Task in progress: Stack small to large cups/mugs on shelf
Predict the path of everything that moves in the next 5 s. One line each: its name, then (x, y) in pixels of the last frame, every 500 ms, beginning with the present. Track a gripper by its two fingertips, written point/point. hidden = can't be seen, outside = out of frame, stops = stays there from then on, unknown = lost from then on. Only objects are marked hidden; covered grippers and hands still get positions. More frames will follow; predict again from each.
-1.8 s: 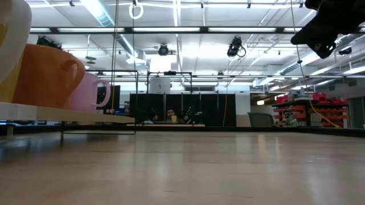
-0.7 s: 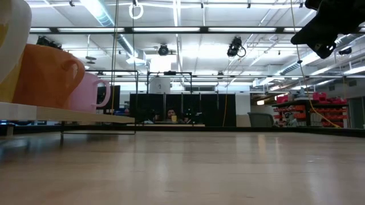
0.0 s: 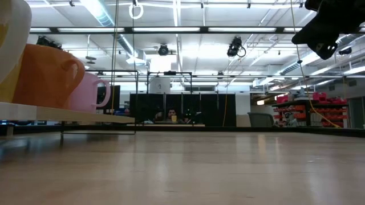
left gripper: outside outside outside outside outside outside (64, 3)/(35, 14) (80, 15)/(47, 32) (91, 34)/(59, 50) (92, 50)/(65, 62) (88, 55)/(68, 64)
right gripper: (292, 41)/(325, 59) (293, 40)/(327, 61) (294, 47)/(328, 64) (293, 47)/(328, 64) (293, 47)/(328, 64) (293, 47)/(327, 64) (292, 47)/(327, 64) (292, 46)/(327, 64) (292, 45)/(326, 64) (291, 40)/(323, 61) (283, 19)/(310, 48)

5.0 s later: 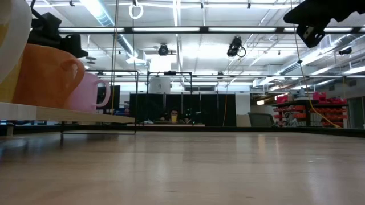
left gripper: (88, 55)/(68, 64) (80, 59)/(66, 67) (76, 57)/(61, 70) (73, 58)/(58, 73) (72, 58)/(56, 73) (74, 57)/(57, 73) stops
right gripper: (283, 19)/(310, 48) (285, 18)/(310, 48) (286, 18)/(310, 47) (286, 18)/(309, 47) (286, 15)/(309, 46) outside outside (297, 0)/(309, 29) (287, 14)/(302, 55) (283, 31)/(299, 63) (283, 38)/(300, 64)

